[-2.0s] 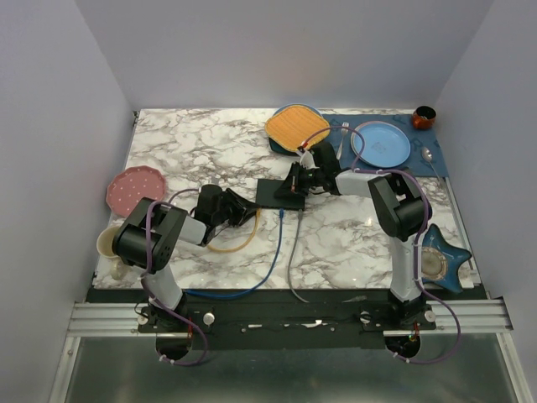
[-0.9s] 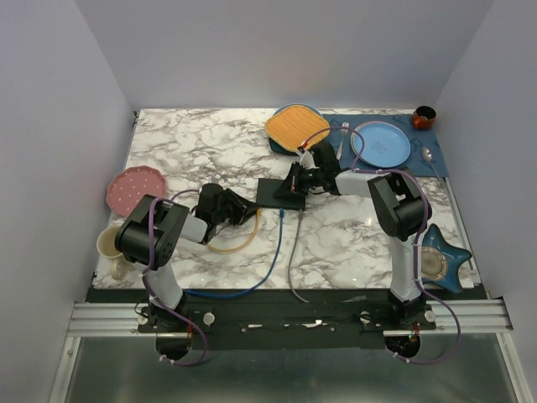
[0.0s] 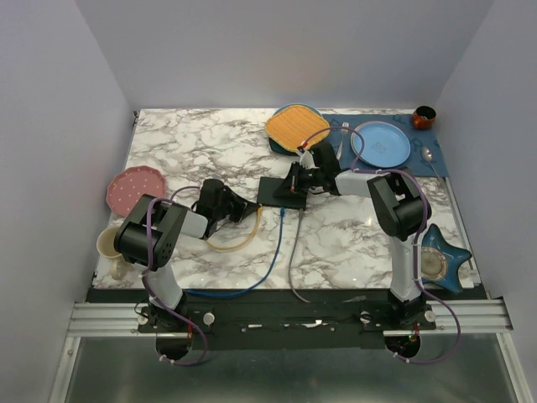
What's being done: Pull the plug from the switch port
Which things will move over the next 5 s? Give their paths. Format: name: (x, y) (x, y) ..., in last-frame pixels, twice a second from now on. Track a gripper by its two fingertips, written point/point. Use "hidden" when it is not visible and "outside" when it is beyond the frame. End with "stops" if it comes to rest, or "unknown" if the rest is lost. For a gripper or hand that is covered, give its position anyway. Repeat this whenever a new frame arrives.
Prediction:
yellow ethernet cable: (233, 234) (233, 235) (230, 237) (220, 208) (200, 181) (211, 177) stops
robot's left gripper: (258, 205)/(258, 205) (258, 207)/(258, 207) (257, 217)/(257, 217) (242, 174)/(242, 174) (218, 147)/(218, 147) (210, 147)/(228, 132) (231, 189)/(244, 177) (264, 213)/(275, 201) (273, 211)/(281, 200) (278, 215)/(286, 205) (276, 212)/(280, 205)
robot's right gripper: (274, 195)/(274, 195) (274, 195)/(274, 195) (274, 195)/(274, 195) (280, 182)/(280, 182) (282, 192)/(282, 192) (284, 195)/(284, 195) (283, 188)/(283, 188) (287, 193)/(287, 193) (289, 198)/(289, 198) stops

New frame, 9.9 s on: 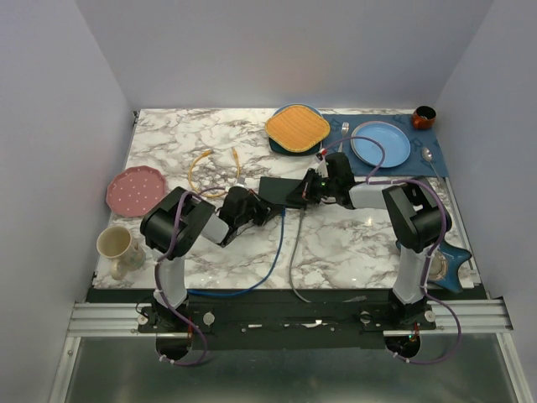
blue ethernet cable: (251, 269) (252, 269) (248, 279) (250, 237) (233, 180) (217, 175) stops
robot's left gripper: (282, 208)/(282, 208) (282, 211)/(282, 211) (280, 218)/(280, 218) (265, 176)/(265, 176) (226, 103)/(226, 103) (207, 106)/(209, 104) (197, 131)/(217, 116) (209, 186)/(229, 169) (226, 222)/(248, 209) (255, 224)/(274, 213) (262, 226)/(278, 215)
robot's right gripper: (288, 198)/(288, 198) (288, 198)/(288, 198) (292, 199)/(292, 199) (296, 196)/(296, 196) (304, 196)/(304, 196) (302, 203)/(302, 203) (299, 199)/(301, 199) (309, 175)/(320, 173) (319, 173)/(342, 176) (313, 193)/(315, 194) (301, 218)/(301, 218)

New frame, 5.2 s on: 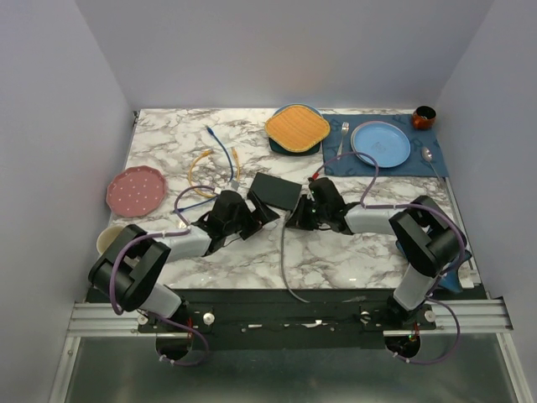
robot's left gripper: (262, 227)/(278, 215) (257, 226)/(274, 215) (270, 223)/(285, 213) (272, 219)/(285, 209) (276, 219)/(284, 211) (279, 215)/(286, 209) stops
robot's right gripper: (288, 224)/(289, 224) (298, 219)/(304, 220) (293, 194)/(293, 194) (284, 197)/(284, 197) stops

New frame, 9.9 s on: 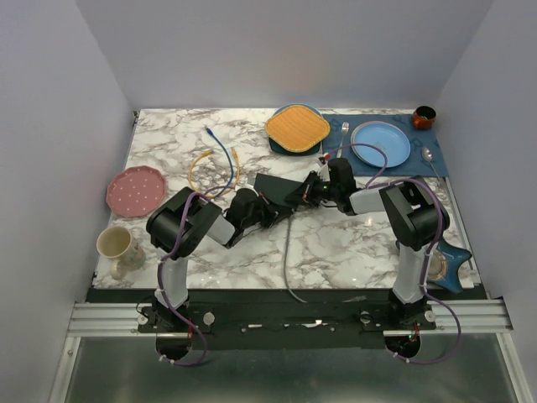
black network switch: (278, 191) (276, 191) (276, 191) (276, 191) (276, 191) (276, 191) (276, 191) (277, 191) (278, 191) (280, 195) (284, 210)
grey ethernet cable: (289, 259) (280, 264) (267, 241) (236, 184) (215, 144) (221, 158) stops
robot's left gripper: (291, 212)/(291, 212) (285, 222)/(285, 222) (274, 180)/(274, 180) (209, 109)/(209, 109) (188, 84)/(188, 84) (187, 137)/(204, 120) (232, 159)/(245, 150) (235, 181)/(240, 178) (245, 185)/(250, 182) (249, 192)/(253, 189) (254, 211)/(258, 208)
robot's right gripper: (287, 199)/(287, 199) (287, 199)/(287, 199) (296, 181)/(306, 185) (311, 189)/(321, 192) (315, 202)/(324, 204) (316, 206)/(325, 208) (315, 203)/(316, 204) (311, 203)/(311, 203) (306, 196)/(306, 196) (305, 197)/(305, 197) (311, 212)/(311, 212)

